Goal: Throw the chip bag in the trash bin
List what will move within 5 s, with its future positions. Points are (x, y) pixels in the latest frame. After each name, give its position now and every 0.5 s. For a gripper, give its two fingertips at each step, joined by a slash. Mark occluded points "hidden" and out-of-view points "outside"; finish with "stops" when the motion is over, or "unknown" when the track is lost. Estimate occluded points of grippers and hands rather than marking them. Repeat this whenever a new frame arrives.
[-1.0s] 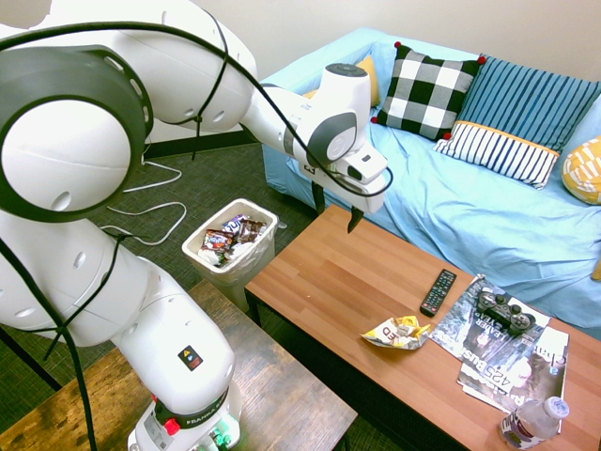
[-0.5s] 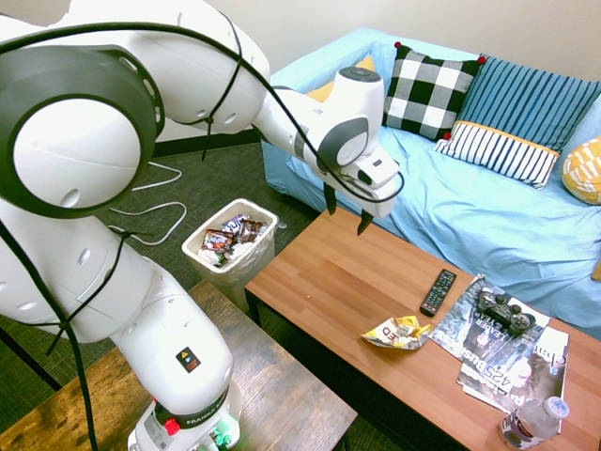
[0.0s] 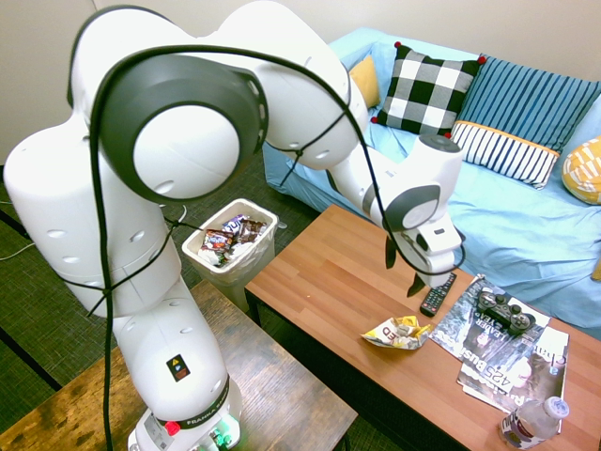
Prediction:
yellow and white chip bag: (398, 334) (398, 334) (399, 334) (400, 333) (404, 331) (403, 323) (407, 298) (356, 224) (298, 178) (252, 179) (227, 191)
gripper: (409, 288)/(390, 263) (412, 332)/(396, 304) (416, 348)/(401, 322) (416, 348)/(401, 321) (415, 341)/(404, 319) (411, 328)/(408, 321) (413, 297)/(412, 295) (360, 215)/(360, 215) (307, 169)/(307, 169) (250, 173)/(250, 173) (227, 184)/(227, 184)

